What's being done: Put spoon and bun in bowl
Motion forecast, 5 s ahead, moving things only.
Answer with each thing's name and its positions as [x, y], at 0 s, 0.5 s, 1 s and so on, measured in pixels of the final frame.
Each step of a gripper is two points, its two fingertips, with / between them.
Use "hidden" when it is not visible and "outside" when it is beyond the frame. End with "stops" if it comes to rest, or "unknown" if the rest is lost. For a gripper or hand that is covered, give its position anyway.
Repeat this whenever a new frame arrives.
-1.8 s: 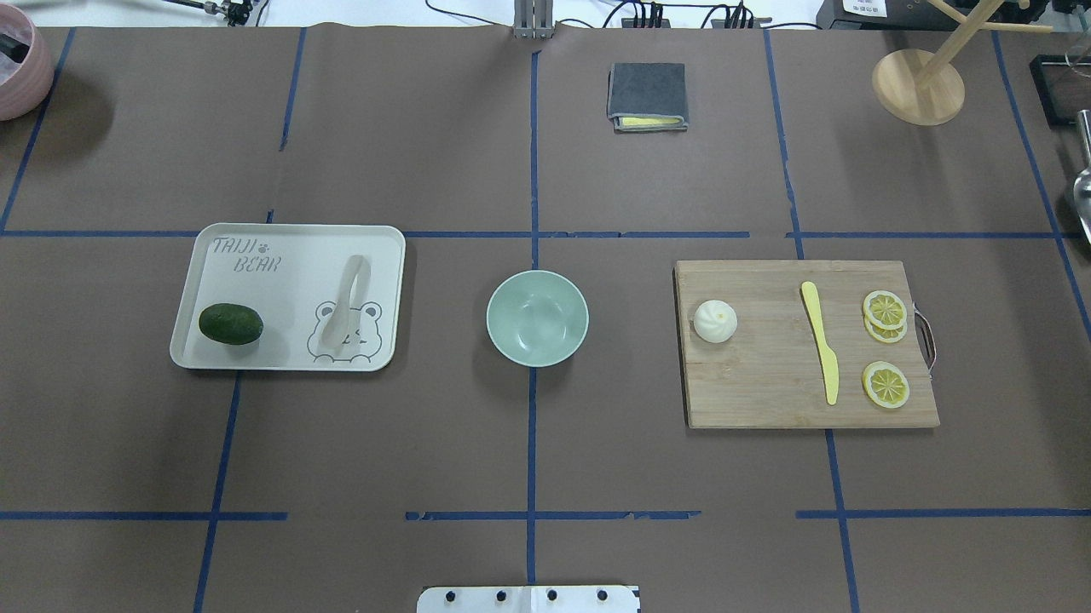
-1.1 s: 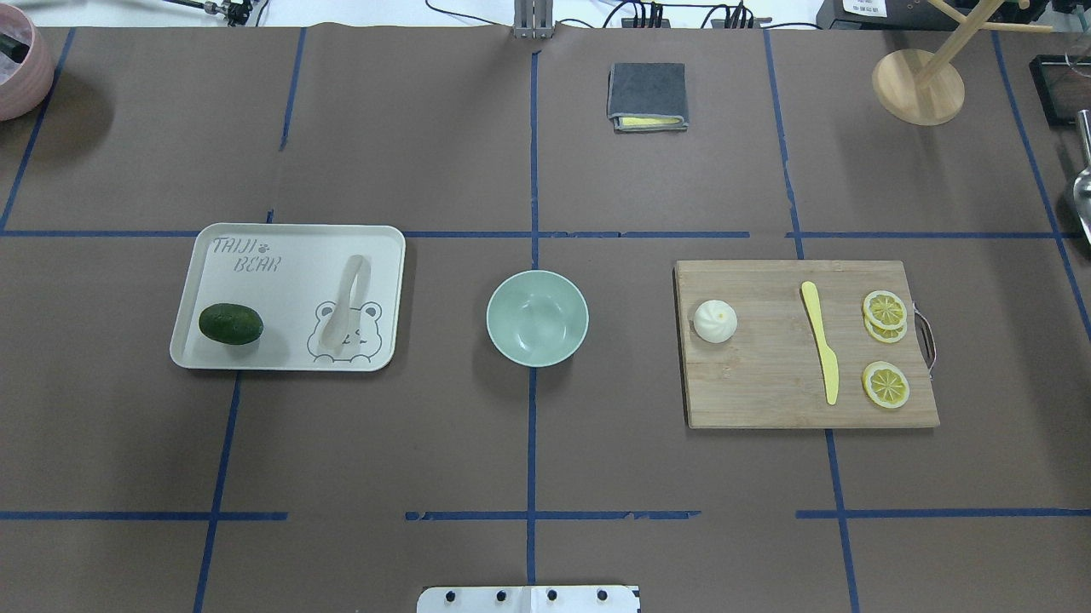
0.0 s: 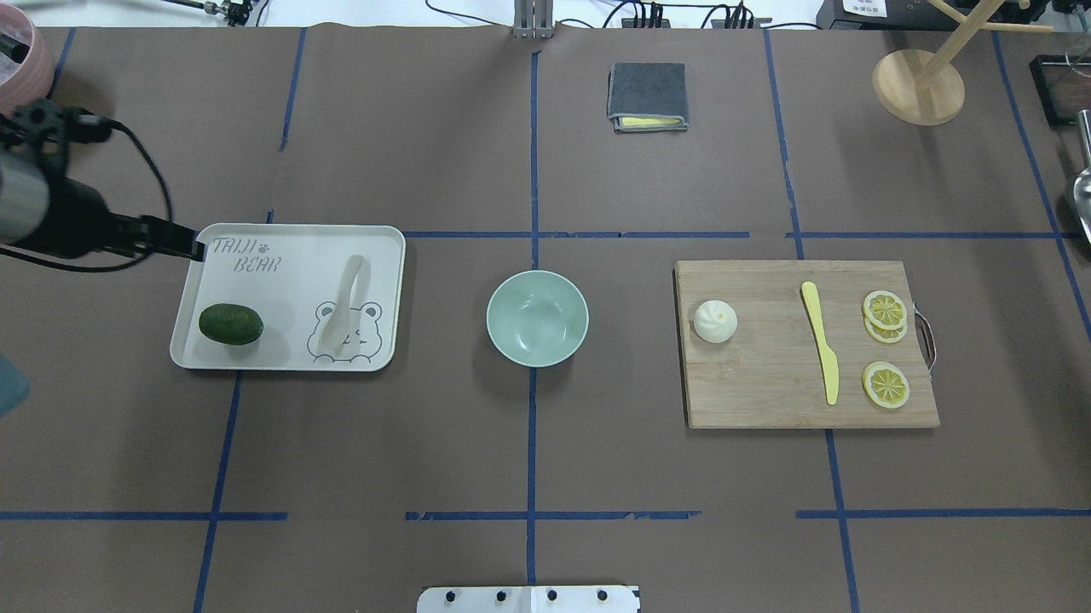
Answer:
robot's left gripper: [135, 248]/[199, 253] [270, 288]/[330, 292] [306, 298]/[360, 310] [305, 286]/[354, 300] [313, 275]/[360, 288] [321, 277]/[363, 288] [323, 281]/[362, 291] [330, 283]/[359, 291] [338, 285]/[360, 291] [343, 290]/[363, 296] [345, 293]/[361, 297]
robot's right gripper: outside outside outside outside [1084, 162]/outside [1051, 170]/outside [1037, 171]/outside stops

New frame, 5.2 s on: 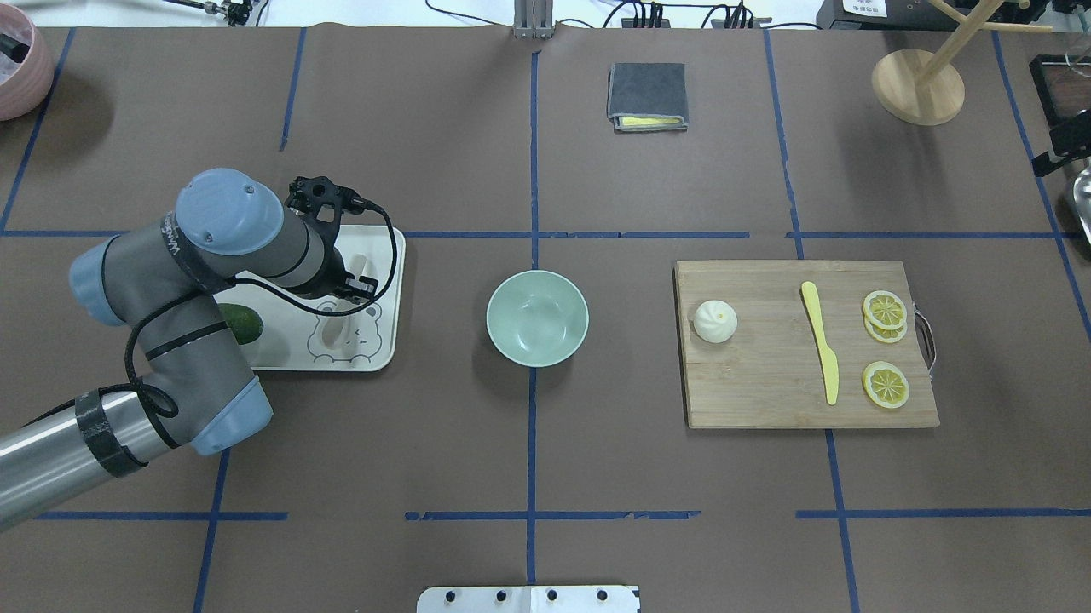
white ceramic spoon: [346, 301] [342, 281] [401, 261] [473, 279] [540, 297] stops
robot's left gripper: [347, 293]/[358, 296] [339, 271]/[350, 274] [399, 249]/[411, 249] [490, 252]/[503, 251] [537, 289]/[549, 288] [530, 302]/[542, 300] [507, 303]/[553, 300] [468, 256]/[535, 255] [380, 197]/[451, 205] [322, 176]/[395, 187] [306, 165]/[380, 176]
robot's right gripper: [1037, 172]/outside [996, 182]/[1067, 186] [842, 228]/[914, 230] [750, 281]/[820, 283] [739, 284]/[808, 285] [738, 283]/[807, 284] [737, 284]/[806, 285] [717, 306]/[785, 306] [704, 326]/[769, 324] [685, 320]/[746, 318] [692, 317]/[736, 316]

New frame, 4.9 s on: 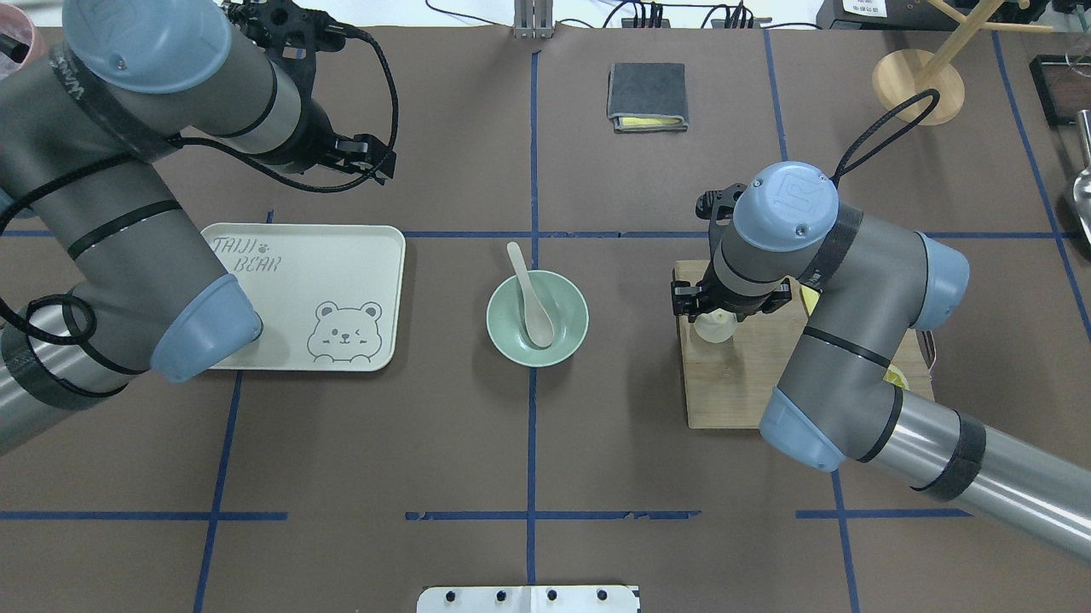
white steamed bun: [714, 320] [710, 314] [699, 300] [648, 296] [586, 302] [574, 309] [563, 316] [551, 323] stops
robot's left gripper: [307, 165]/[381, 176] [294, 155]/[370, 166] [231, 121]/[309, 140] [123, 110]/[201, 142] [33, 90]/[113, 131] [4, 83]/[85, 127] [3, 83]/[84, 127] outside/[42, 120] outside outside outside
robot's right gripper: [688, 317]/[739, 316] [707, 315]/[715, 315] [694, 303]/[702, 303] [648, 284]/[654, 284] [583, 294]/[588, 294] [543, 304]/[548, 303] [513, 301]/[551, 299] [573, 270]/[644, 268] [777, 224]/[853, 216] [1041, 201]/outside outside

